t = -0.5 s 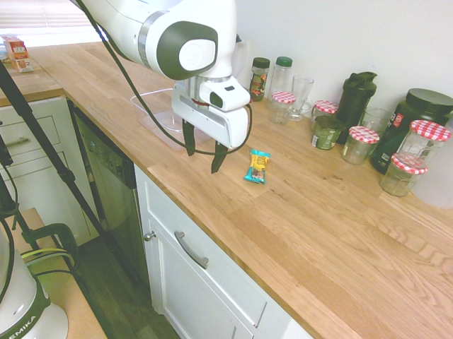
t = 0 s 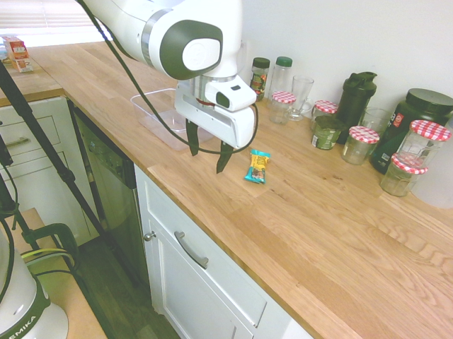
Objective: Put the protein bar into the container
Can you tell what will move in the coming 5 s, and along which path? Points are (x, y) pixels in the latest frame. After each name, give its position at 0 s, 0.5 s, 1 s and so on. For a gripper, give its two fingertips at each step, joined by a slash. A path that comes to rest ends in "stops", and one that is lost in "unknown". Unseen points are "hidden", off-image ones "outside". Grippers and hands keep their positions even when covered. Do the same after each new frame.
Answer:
yellow and teal protein bar: (257, 167) (257, 167) (257, 167) (257, 167) (257, 167) (257, 167) (256, 167) (252, 170) (248, 173) (228, 149) (193, 99)
robot gripper: (195, 155)/(218, 173) (210, 155)/(237, 167) (226, 154)/(255, 162) (236, 158)/(267, 164) (240, 170)/(270, 177) (242, 171)/(270, 178) (243, 172)/(265, 177) (241, 175)/(260, 180) (238, 178)/(255, 182) (219, 154)/(234, 157) (182, 103)/(198, 106)

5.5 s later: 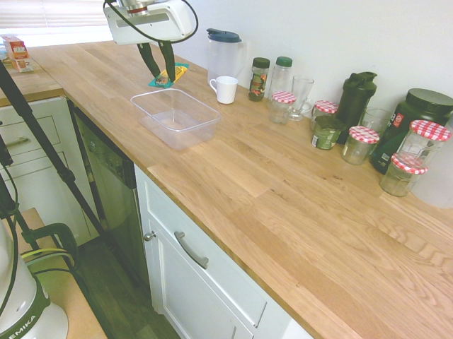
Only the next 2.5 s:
yellow and teal protein bar: (168, 76) (165, 80) (163, 94) (168, 105) (170, 112) (173, 124)
robot gripper: (158, 78)/(173, 82) (156, 83)/(169, 87) (154, 96)/(167, 100) (159, 107)/(171, 111) (159, 112)/(172, 115) (159, 114)/(173, 115)

